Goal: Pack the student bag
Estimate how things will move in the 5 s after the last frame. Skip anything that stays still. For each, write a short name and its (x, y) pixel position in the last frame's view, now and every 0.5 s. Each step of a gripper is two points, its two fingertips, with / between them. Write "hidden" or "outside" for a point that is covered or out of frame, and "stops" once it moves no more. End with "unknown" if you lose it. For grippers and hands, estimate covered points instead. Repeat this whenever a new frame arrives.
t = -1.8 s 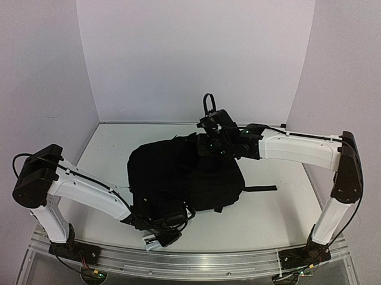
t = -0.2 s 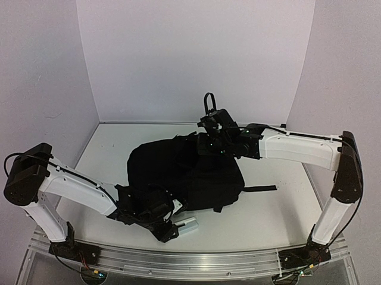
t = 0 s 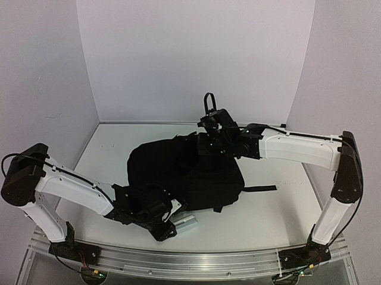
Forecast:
light blue stapler: (182, 225) (183, 216) (173, 151) (179, 151) (190, 155) (199, 153) hidden hidden hidden hidden hidden
left gripper: (177, 232)/(177, 223) (176, 224)/(174, 215) (168, 160)/(166, 155) (174, 158)/(175, 151) (187, 159)/(188, 152) (196, 157)/(198, 149) (174, 150)/(182, 142) (148, 142)/(163, 135) (149, 142)/(164, 134) (148, 145)/(164, 137) (147, 148)/(164, 140)
right gripper: (198, 153)/(198, 150) (199, 153)/(199, 149) (202, 152)/(202, 149) (202, 152)/(202, 148) (201, 151)/(201, 147) (201, 150)/(201, 146) (196, 154)/(196, 150) (189, 164)/(188, 157) (200, 144)/(195, 136) (197, 137)/(192, 131) (189, 141)/(184, 136)

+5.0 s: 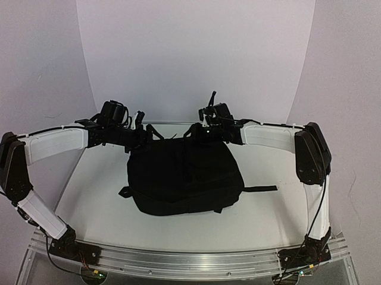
left gripper: (147, 148)/(164, 140) (156, 152)/(165, 143) (169, 140)/(177, 135) (175, 143)/(184, 136) (177, 144)/(185, 138) (179, 143)/(184, 139) (180, 143)/(183, 140) (179, 143)/(184, 139) (172, 141)/(184, 137) (137, 129)/(150, 123) (102, 132)/(112, 123)
right gripper: (188, 141)/(183, 137) (187, 138)/(184, 134) (191, 137)/(187, 133) (195, 146)/(192, 143) (192, 151)/(190, 147) (193, 159)/(191, 156) (193, 174)/(192, 171) (195, 188)/(194, 184) (196, 185)/(195, 180) (213, 150)/(206, 141) (251, 144)/(247, 131)

